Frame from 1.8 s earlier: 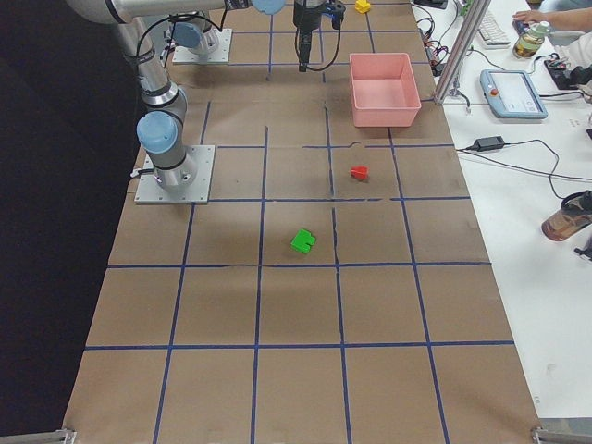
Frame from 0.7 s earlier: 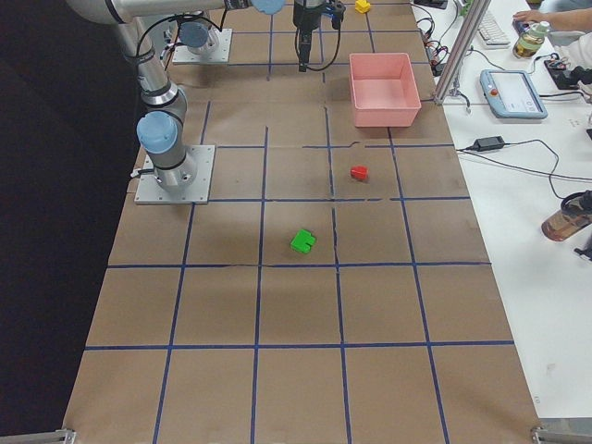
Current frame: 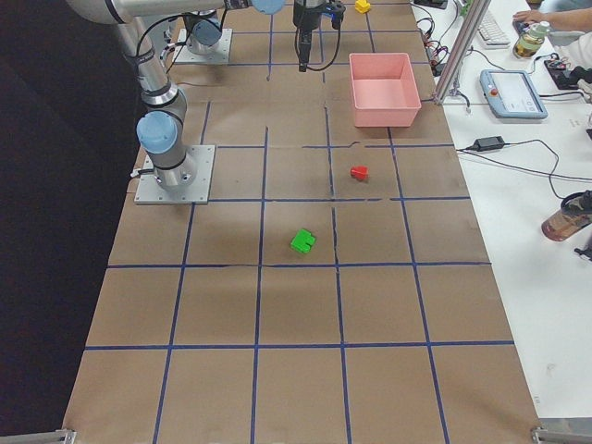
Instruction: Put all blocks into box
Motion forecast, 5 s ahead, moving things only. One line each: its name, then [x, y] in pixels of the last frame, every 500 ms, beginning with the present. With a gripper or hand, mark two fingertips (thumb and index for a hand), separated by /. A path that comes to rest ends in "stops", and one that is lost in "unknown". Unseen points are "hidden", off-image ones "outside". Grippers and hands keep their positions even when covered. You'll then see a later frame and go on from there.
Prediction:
blue block: [327, 8] [327, 8] [327, 8] hidden hidden [327, 8] [341, 11] [362, 15] [376, 22] [377, 39] [373, 63]
robot's left gripper: outside outside outside outside/[322, 1] [327, 6]/[320, 12] [327, 7]/[321, 11] [339, 2]/[335, 5] [364, 9]/[358, 12] [378, 20]/[371, 24] [378, 34]/[370, 37] [374, 62]/[367, 64]
robot's right gripper: [304, 54]/[303, 72] [304, 54]/[303, 72] [304, 55]/[303, 73] [312, 75]/[311, 94] [321, 109]/[317, 131] [326, 143]/[318, 166] [323, 186]/[311, 209] [320, 217]/[306, 239] [314, 226]/[301, 247] [311, 231]/[300, 252] [310, 233]/[299, 254]

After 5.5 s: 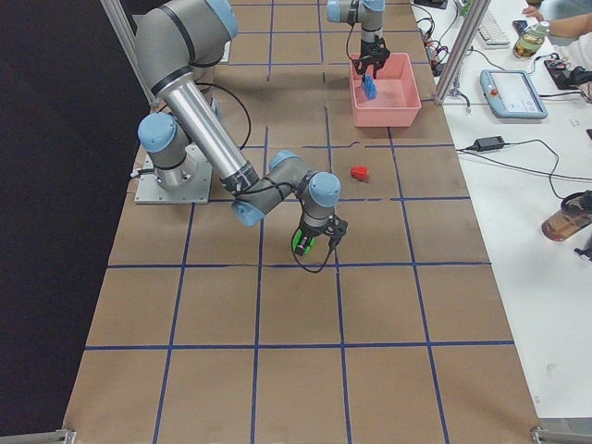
green block: [302, 241] [306, 241] [329, 189] [351, 137] [367, 102] [370, 103] [373, 104] hidden hidden hidden hidden
robot's left gripper: [374, 77]/[366, 80] [383, 60]/[363, 66] [381, 16]/[362, 25] outside outside outside/[351, 1] outside/[353, 5] [368, 3]/[354, 10] [366, 7]/[354, 12] [364, 9]/[360, 11] [368, 3]/[367, 4]
robot's right gripper: [309, 236]/[299, 253] [312, 236]/[304, 252] [339, 199]/[333, 215] [361, 132]/[361, 147] [373, 84]/[374, 97] [376, 80]/[377, 93] [383, 77]/[385, 94] [399, 90]/[400, 109] [384, 137]/[380, 156] [358, 158]/[353, 176] [353, 164]/[348, 182]

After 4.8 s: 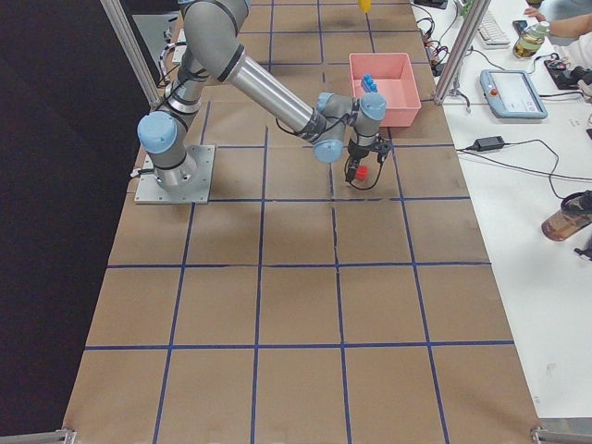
red block: [359, 172] [359, 172] [361, 171] [369, 163] [389, 139] [401, 118] [397, 104] [393, 90] [390, 94] stops
yellow block: [364, 4] [375, 9] [376, 41] [376, 63] hidden hidden hidden [381, 82] stops
person's hand: [532, 17]/[524, 12] [532, 17]/[524, 12] [532, 17]/[524, 12] [532, 17]/[524, 12] [532, 17]/[524, 12] [532, 17]/[524, 12] [532, 17]/[524, 12] [532, 17]/[524, 12] [532, 17]/[524, 12] [534, 18]/[525, 17] [536, 19]/[526, 24]
robot's left gripper: [366, 5]/[365, 5] [375, 10]/[374, 10] [380, 35]/[380, 36] [377, 68]/[374, 71] [379, 56]/[367, 65] [365, 9]/[353, 19] outside outside outside stops
robot's right gripper: [353, 163]/[348, 181] [357, 164]/[352, 182] [357, 170]/[355, 178] [366, 166]/[364, 173] [388, 144]/[386, 151] [396, 108]/[396, 116] [388, 80]/[389, 88] [386, 78]/[387, 92] [383, 74]/[385, 90] [379, 72]/[381, 89] [379, 64]/[382, 82]

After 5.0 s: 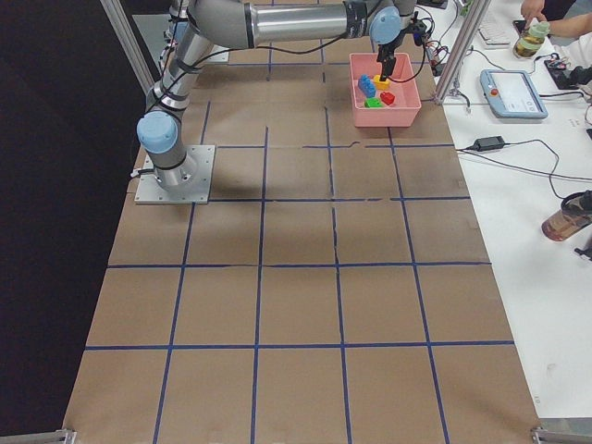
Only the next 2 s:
person's hand: [536, 19]/[526, 24] [534, 18]/[524, 21] [531, 16]/[522, 18] [530, 18]/[518, 18] [529, 20]/[516, 18]
robot's right gripper: [379, 64]/[382, 82] [351, 62]/[354, 78] [319, 63]/[321, 80] [313, 61]/[314, 78] [313, 58]/[314, 75]

